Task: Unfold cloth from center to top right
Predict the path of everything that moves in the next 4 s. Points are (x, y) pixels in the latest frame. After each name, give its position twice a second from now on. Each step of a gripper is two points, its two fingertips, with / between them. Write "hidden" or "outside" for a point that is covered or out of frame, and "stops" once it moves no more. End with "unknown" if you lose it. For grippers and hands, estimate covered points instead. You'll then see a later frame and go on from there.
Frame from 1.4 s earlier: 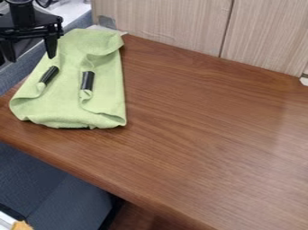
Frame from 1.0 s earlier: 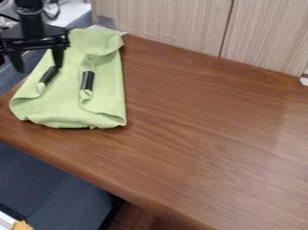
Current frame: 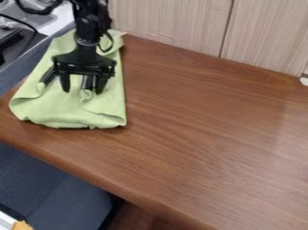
light green cloth: (75, 85) (74, 85) (73, 85) (76, 84) (82, 82) (88, 81) (91, 80) (93, 79) (94, 79)
black robot gripper: (66, 92)/(98, 94) (69, 88)/(90, 89) (71, 85)/(82, 84) (93, 81)/(100, 80) (129, 77)/(135, 76) (157, 74)/(165, 74) (155, 79)/(170, 80) (152, 80)/(174, 81) (141, 64)/(172, 63)

